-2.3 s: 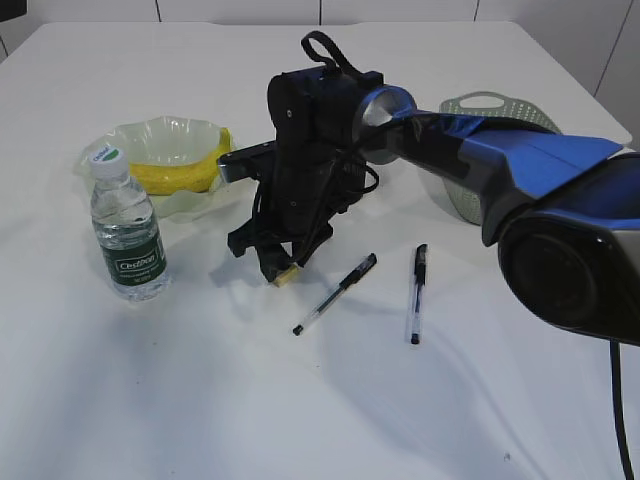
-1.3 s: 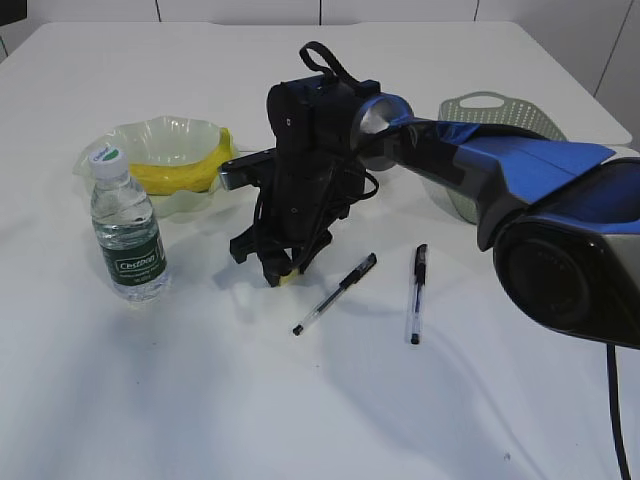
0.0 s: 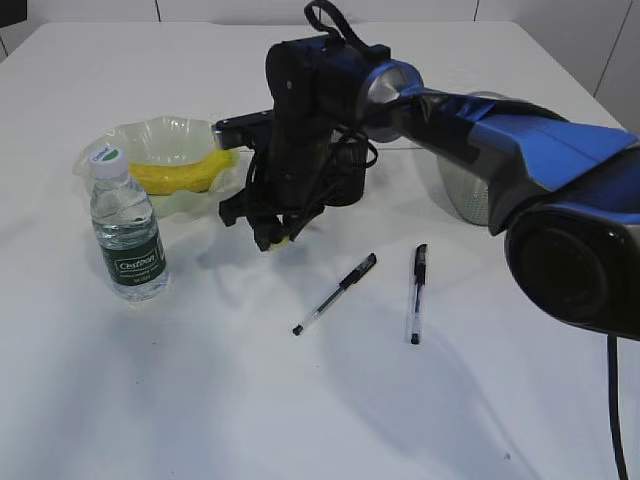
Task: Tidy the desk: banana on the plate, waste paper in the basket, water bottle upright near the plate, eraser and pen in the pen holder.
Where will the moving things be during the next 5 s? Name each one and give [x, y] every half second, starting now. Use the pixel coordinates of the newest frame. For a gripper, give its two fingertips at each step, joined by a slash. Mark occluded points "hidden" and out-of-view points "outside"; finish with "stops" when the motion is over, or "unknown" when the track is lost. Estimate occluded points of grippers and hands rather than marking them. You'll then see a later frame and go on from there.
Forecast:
small yellow eraser: [279, 241] [301, 165] [322, 88] [351, 57] [358, 66] [351, 89] [351, 96] [350, 94] [350, 111] [347, 141] [341, 191]
robot's right gripper: [266, 244]/[288, 236] [240, 139]/[265, 133] [281, 69]/[306, 61] [359, 53]/[384, 48] [347, 64]/[371, 61] [337, 92]/[360, 89] [338, 95]/[360, 92] [339, 93]/[361, 89] [337, 118]/[358, 114] [337, 126]/[359, 122] [335, 126]/[361, 122]

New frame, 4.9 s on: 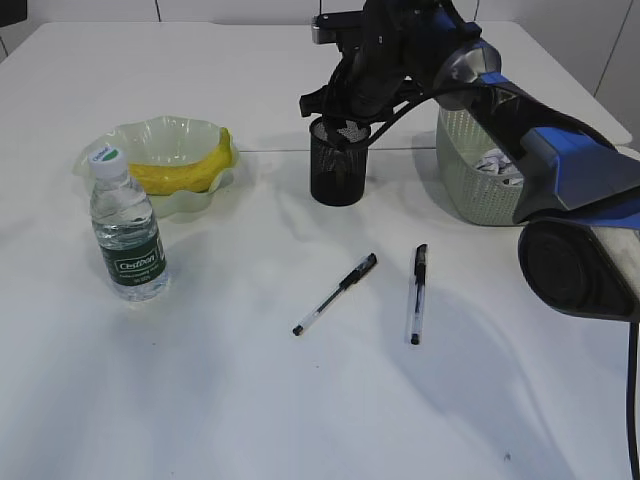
robot's right gripper: [335, 126]/[361, 122] [335, 124]/[362, 120] [366, 56]/[397, 52] outside outside outside [394, 146]/[424, 140] [390, 156]/[419, 151] [402, 151]/[432, 146] [408, 120]/[439, 118] [442, 152]/[477, 152]

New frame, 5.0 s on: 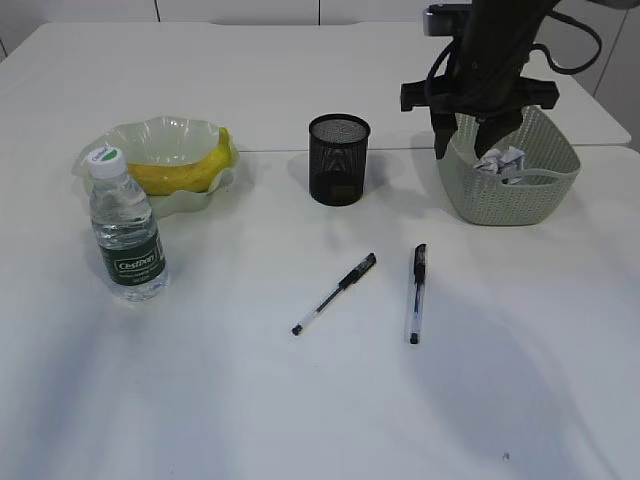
black-capped clear pen: [418, 294] [418, 294] [418, 294] [418, 294] [418, 294] [418, 294] [418, 294] [418, 294] [422, 294] [422, 282] [411, 232]
robot's right gripper: [442, 152]/[477, 152] [418, 190]/[451, 195] [414, 237]/[447, 242] [406, 257]/[438, 263] [409, 257]/[441, 262] [409, 265]/[440, 271] [408, 266]/[440, 271] [408, 267]/[440, 271] [418, 268]/[430, 270] [425, 267]/[432, 268] [410, 210]/[417, 211]

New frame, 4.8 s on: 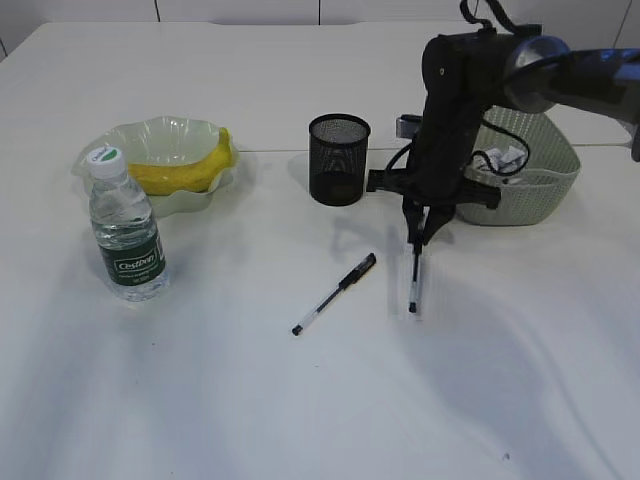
black-capped clear pen: [416, 263] [404, 185] [393, 108] [378, 59] [358, 82] [347, 110] [336, 118] [336, 120] [338, 120] [340, 142] [343, 139]
robot's right gripper: [417, 240]/[424, 241] [411, 161]/[417, 162] [407, 62]/[414, 63] [389, 14]/[395, 15] [372, 37]/[378, 39] [359, 66]/[365, 67] [346, 70]/[352, 71] [346, 73]/[353, 74] [346, 73]/[355, 75] stops

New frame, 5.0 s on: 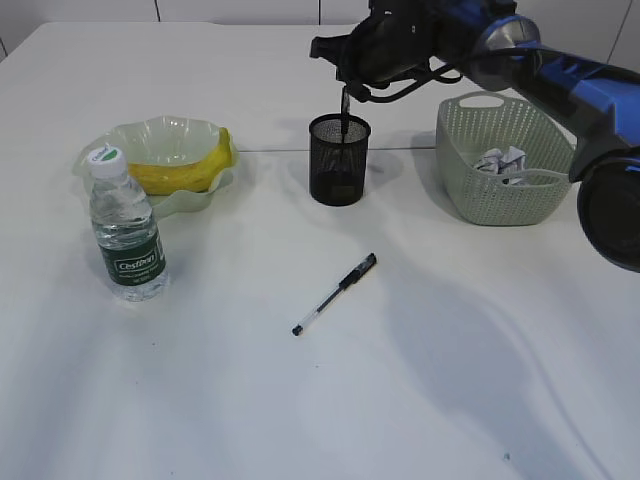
robot's right gripper: [345, 71]/[358, 73] [369, 36]/[389, 38] [376, 45]/[398, 48] [363, 33]/[385, 36] outside outside outside [429, 21]/[452, 19] [429, 70]/[454, 69] [423, 165]/[448, 165] [397, 179]/[421, 190]

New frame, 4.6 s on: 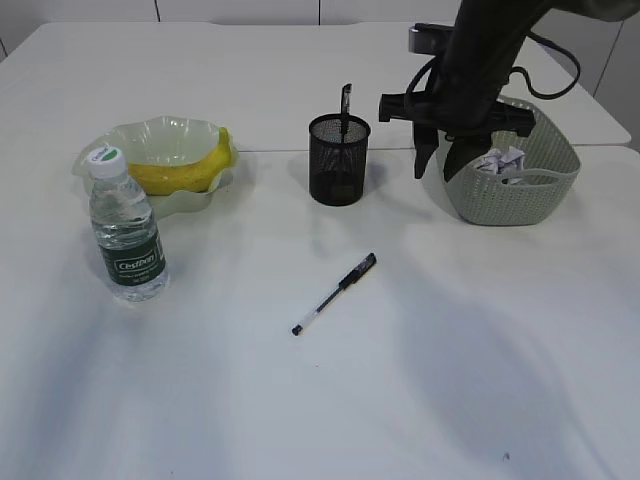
robot's right gripper: [422, 172]/[447, 174] [382, 198]/[404, 211] [376, 232]/[395, 246] [347, 261]/[367, 276] [349, 259]/[368, 274] [347, 279]/[365, 292] [345, 281]/[364, 295] [345, 281]/[363, 294] [351, 275]/[369, 287] [352, 274]/[370, 285] [352, 279]/[358, 283]

